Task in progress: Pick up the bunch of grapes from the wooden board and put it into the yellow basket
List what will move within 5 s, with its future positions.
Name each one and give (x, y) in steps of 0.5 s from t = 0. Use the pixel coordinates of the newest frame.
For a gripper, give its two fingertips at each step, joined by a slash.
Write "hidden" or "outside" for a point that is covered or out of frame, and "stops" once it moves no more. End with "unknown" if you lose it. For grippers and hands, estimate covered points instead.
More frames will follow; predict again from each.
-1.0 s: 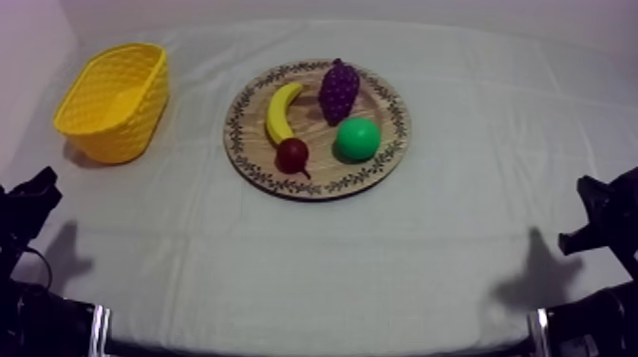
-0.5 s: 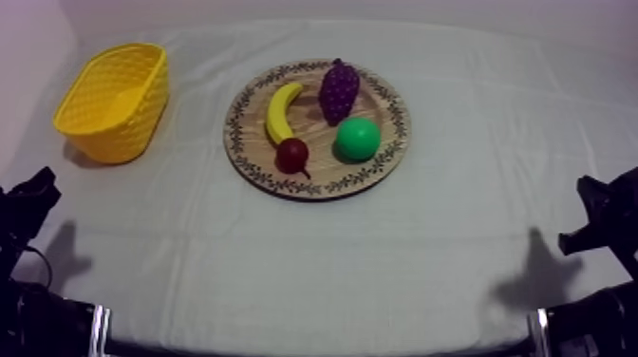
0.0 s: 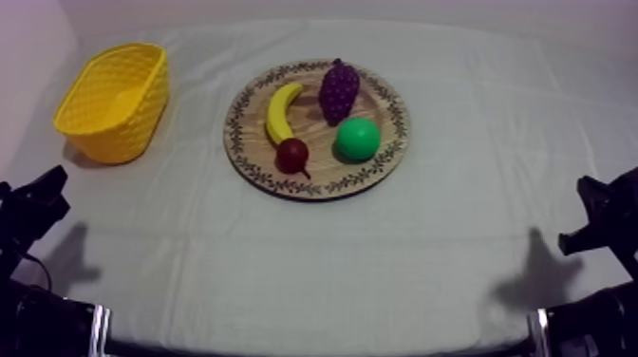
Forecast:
purple bunch of grapes: (339, 92) (339, 92) (339, 92) (339, 92) (339, 92) (339, 92) (339, 92) (339, 92) (339, 92) (339, 92) (330, 52)
robot's left gripper: (61, 178)/(61, 178) (74, 155)/(74, 155) (95, 96)/(95, 96) (188, 53)/(188, 53) (280, 58)/(281, 58) (333, 45)/(340, 46) (313, 44)/(365, 50) (316, 62)/(373, 71) (313, 82)/(363, 93) (323, 89)/(361, 99) (318, 55)/(360, 65)

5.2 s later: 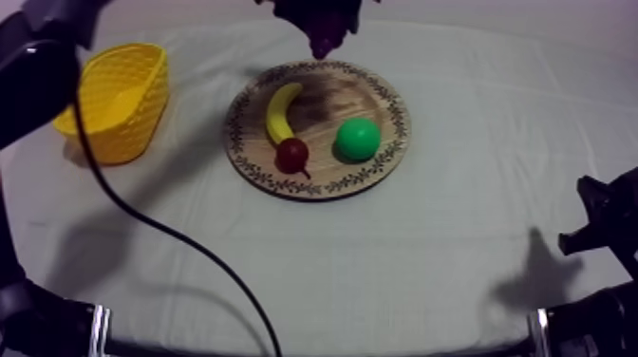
purple bunch of grapes: (324, 25) (229, 11) (114, 31) (73, 43) (96, 71) (120, 99) (113, 120) (107, 125) stops
robot's left gripper: (304, 26)/(350, 34) (212, 13)/(257, 16) (99, 38)/(140, 35) (58, 50)/(96, 44) (84, 76)/(120, 71) (98, 96)/(138, 92) (89, 80)/(135, 74) (73, 81)/(96, 77) (64, 141)/(66, 141) (65, 189)/(65, 189) (58, 180)/(58, 180)

